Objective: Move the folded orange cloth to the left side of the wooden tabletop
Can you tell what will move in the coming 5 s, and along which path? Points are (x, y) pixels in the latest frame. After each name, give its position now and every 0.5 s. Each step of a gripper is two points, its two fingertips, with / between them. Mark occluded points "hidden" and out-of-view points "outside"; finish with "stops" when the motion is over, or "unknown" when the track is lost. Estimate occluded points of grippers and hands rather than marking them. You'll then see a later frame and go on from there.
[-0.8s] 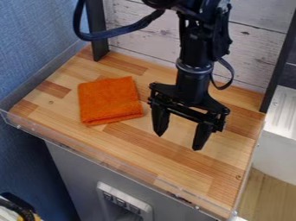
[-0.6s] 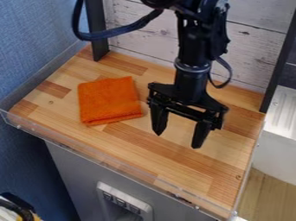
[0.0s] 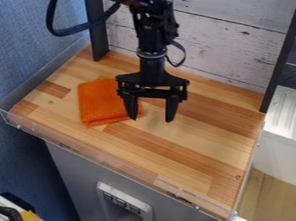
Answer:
folded orange cloth: (109, 100) (109, 100) (109, 100) (109, 100) (110, 100) (99, 97) (88, 97) (80, 99) (71, 101) (68, 102) (68, 102)
black robot gripper: (134, 119)/(169, 121) (118, 108)/(151, 106) (110, 102)/(136, 98) (112, 103)/(125, 101) (115, 104)/(120, 104) (102, 102)/(106, 102) (91, 98)/(98, 99) (82, 92)/(97, 96) (74, 86)/(96, 93) (87, 78)/(115, 87) (115, 68)/(147, 79)

